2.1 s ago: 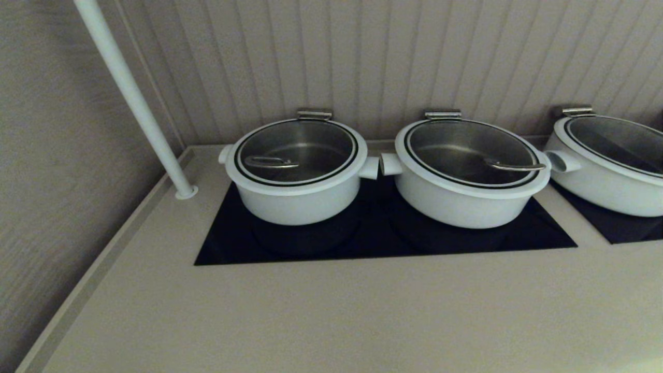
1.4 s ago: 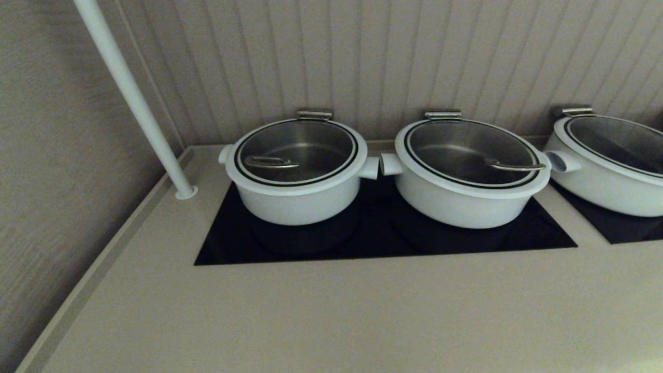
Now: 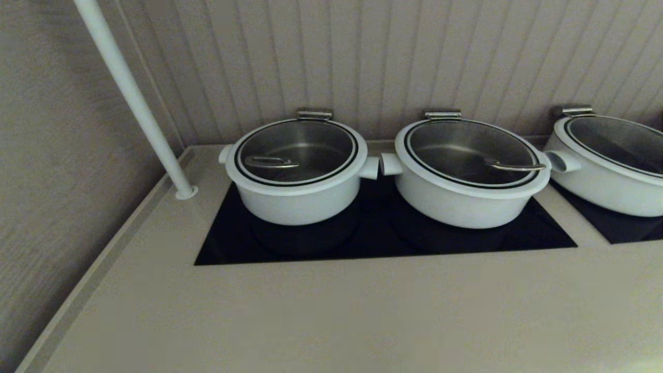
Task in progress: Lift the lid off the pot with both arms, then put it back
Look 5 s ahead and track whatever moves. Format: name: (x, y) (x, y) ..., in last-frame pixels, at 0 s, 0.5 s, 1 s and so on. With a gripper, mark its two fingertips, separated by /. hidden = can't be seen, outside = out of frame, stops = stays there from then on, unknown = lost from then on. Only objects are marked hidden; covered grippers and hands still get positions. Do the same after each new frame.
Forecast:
robot's left gripper: outside (13, 292)/(16, 293) (83, 257)/(85, 259) (150, 257)/(151, 259) (182, 240)/(184, 241) (219, 234)/(220, 236) (245, 230)/(246, 231) (255, 235)/(256, 237) (265, 220)/(266, 222) (271, 211)/(272, 213) (283, 216)/(284, 217)

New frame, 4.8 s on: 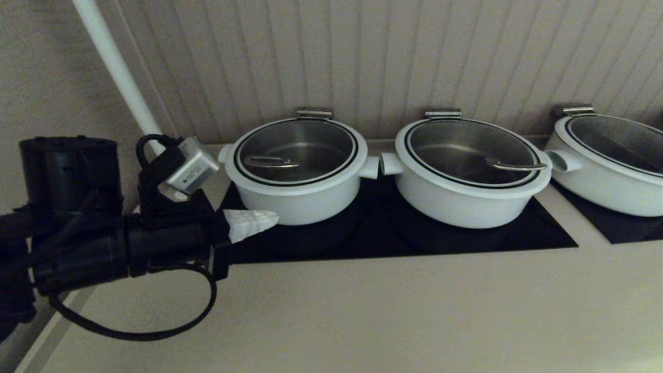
robot's left gripper: (277, 215)/(278, 217) (284, 211)/(285, 212) (283, 205)/(284, 205) (288, 192)/(289, 193) (293, 192)/(294, 193) (285, 192)/(287, 192) (280, 182)/(282, 182) (278, 177)/(279, 178) (278, 170)/(280, 171) (282, 159)/(283, 159) (282, 145)/(283, 146)

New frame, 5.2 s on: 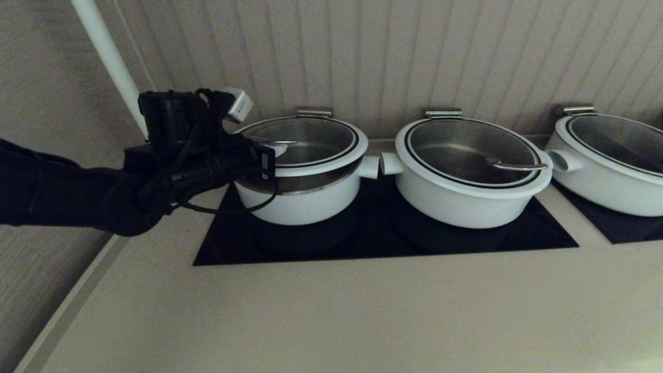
robot's left gripper: (282, 145)/(283, 145) (282, 144)/(283, 144) (281, 136)/(283, 136) (282, 134)/(284, 134) (280, 132)/(281, 132) (277, 132)/(278, 132) (277, 134)/(278, 134) (275, 134)/(276, 134) (270, 135)/(271, 135) stops
robot's right gripper: outside outside (609, 297)/(610, 294) (540, 291)/(541, 288) (457, 247)/(458, 245) (403, 227)/(404, 225) (390, 217)/(391, 215) (380, 204)/(381, 202) (365, 196)/(366, 195) (354, 188)/(355, 187) (348, 180)/(349, 179)

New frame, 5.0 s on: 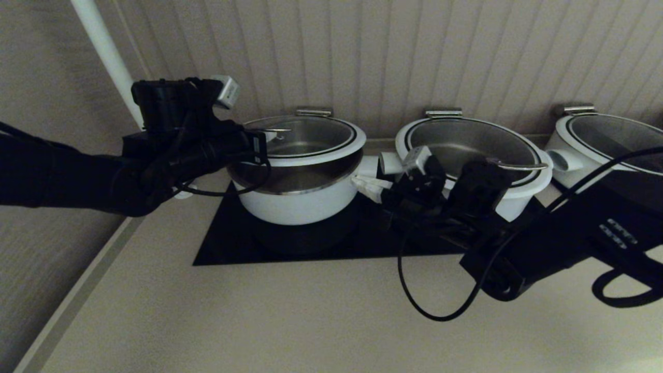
robot's left gripper: (269, 131)/(270, 131) (267, 128)/(269, 128) (267, 128)/(268, 128) (267, 127)/(268, 127) (265, 126)/(266, 126) (263, 132)/(264, 132) (261, 135)/(262, 135) (257, 132)/(258, 132) (254, 147)/(255, 147) (246, 149)/(247, 149) (236, 147)/(238, 147)
robot's right gripper: (348, 180)/(349, 179) (343, 167)/(344, 166) (335, 167)/(336, 166) (329, 165)/(330, 164) (327, 164)/(329, 163) (327, 158)/(328, 157) (327, 158)/(328, 157) (327, 155)/(329, 154) (329, 153)/(330, 152) (329, 152)/(330, 151) (332, 149)/(333, 148)

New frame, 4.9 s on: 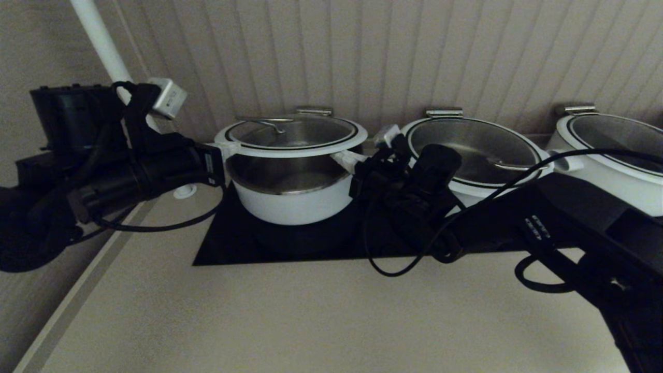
robot's left gripper: (237, 146)/(239, 146) (226, 153)/(228, 153) (217, 173)/(219, 173) (221, 191)/(222, 191) (245, 171)/(246, 171) (258, 165)/(259, 165) (260, 164)/(262, 164) (261, 153)/(262, 153) (262, 153)/(264, 153) (264, 146)/(265, 146) (265, 142)/(266, 142)

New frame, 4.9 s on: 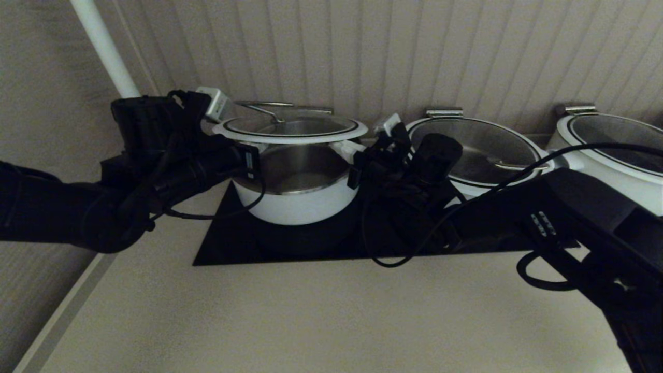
robot's left gripper: (265, 142)/(266, 143) (266, 142)/(267, 142) (265, 140)/(266, 141) (265, 140)/(266, 140) (265, 139)/(266, 140) (263, 138)/(265, 138) (262, 136)/(264, 136) (259, 133)/(261, 133) stops
robot's right gripper: (327, 140)/(328, 139) (328, 144)/(329, 143) (332, 156)/(333, 155) (339, 164)/(341, 163) (356, 166)/(358, 165) (424, 174)/(425, 173) (503, 197)/(505, 196) (550, 223)/(552, 222) (574, 248)/(576, 248) (611, 242)/(614, 242) (650, 294)/(654, 294)

